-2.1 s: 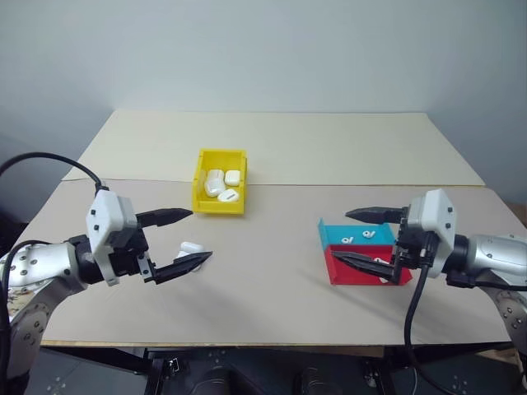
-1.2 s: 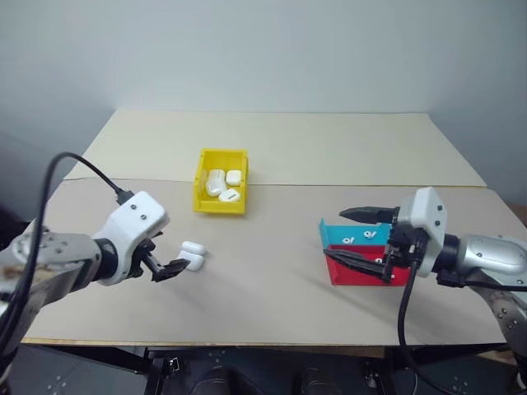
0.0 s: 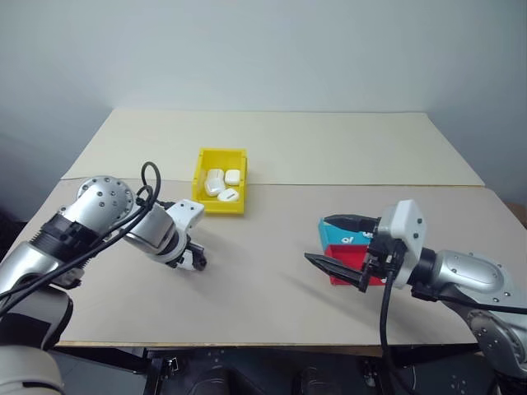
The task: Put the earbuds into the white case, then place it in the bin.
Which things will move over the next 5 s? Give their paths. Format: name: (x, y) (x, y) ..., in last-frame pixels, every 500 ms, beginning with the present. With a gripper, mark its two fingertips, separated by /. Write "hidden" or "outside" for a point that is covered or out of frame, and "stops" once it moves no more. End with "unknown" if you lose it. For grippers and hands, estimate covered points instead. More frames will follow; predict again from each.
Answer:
white earbud case: (191, 256) (190, 255) (196, 241) (248, 207) (273, 220) (275, 226) (275, 227) (274, 225) (286, 212) (294, 207) (292, 209)
white earbud: (387, 278) hidden hidden (393, 281) (388, 279) (387, 278) (387, 279) (385, 282) (335, 186) (306, 183) (300, 193)
left gripper: (186, 250)/(203, 264) (186, 252)/(203, 264) (191, 237)/(207, 251) (247, 201)/(263, 225) (273, 211)/(287, 242) (275, 215)/(290, 249) (275, 216)/(290, 250) (273, 216)/(289, 249) (284, 202)/(301, 238) (291, 197)/(307, 232) (291, 200)/(305, 235)
right gripper: (323, 219)/(304, 254) (321, 222)/(301, 257) (323, 223)/(304, 261) (344, 224)/(335, 266) (384, 245)/(383, 281) (392, 260)/(391, 289) (386, 269)/(387, 291) (384, 278)/(383, 287) (335, 183)/(327, 193) (306, 181)/(296, 190) (299, 190)/(291, 201)

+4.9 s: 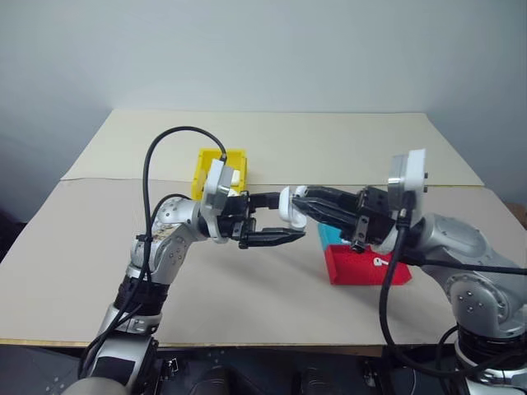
white earbud case: (292, 208) (291, 212) (292, 211) (283, 210) (277, 214) (275, 214) (274, 216) (272, 217) (273, 212) (278, 194) (284, 190)
white earbud: (301, 193) (298, 197) (299, 204) (288, 202) (282, 206) (280, 205) (278, 207) (276, 208) (278, 203) (282, 187) (287, 183)
white earbud: hidden hidden hidden (365, 232) (365, 232) hidden hidden hidden (348, 216) (328, 167) (294, 185)
left gripper: (291, 199)/(306, 234) (290, 203)/(304, 239) (291, 202)/(306, 236) (282, 200)/(297, 235) (276, 206)/(293, 238) (274, 205)/(292, 238) (272, 207)/(291, 240) (270, 209)/(289, 241) (271, 204)/(290, 236) (276, 188)/(293, 217) (282, 184)/(298, 214)
right gripper: (300, 189)/(291, 200) (297, 193)/(290, 203) (303, 187)/(292, 216) (349, 191)/(349, 219) (364, 218)/(373, 235) (361, 226)/(370, 238) (360, 228)/(367, 237) (360, 230)/(365, 236) (348, 210)/(350, 219) (330, 161)/(324, 170) (296, 181)/(288, 188)

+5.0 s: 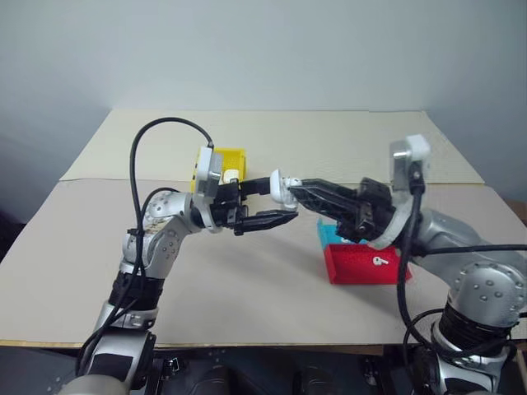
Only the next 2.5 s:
white earbud case: (284, 190) (285, 194) (289, 199) (296, 205) (275, 187) (216, 157)
white earbud: (287, 183) (289, 187) (294, 193) hidden hidden hidden
white earbud: (294, 185) (293, 196) (296, 207) hidden hidden hidden
left gripper: (282, 184)/(298, 214) (283, 188)/(299, 217) (287, 193)/(302, 221) (292, 197)/(307, 226) (272, 178)/(287, 203) (207, 160)/(227, 163)
right gripper: (296, 181)/(288, 188) (306, 179)/(300, 190) (299, 170)/(298, 174) (278, 197)/(277, 202) (310, 179)/(309, 182) (300, 198)/(299, 202)

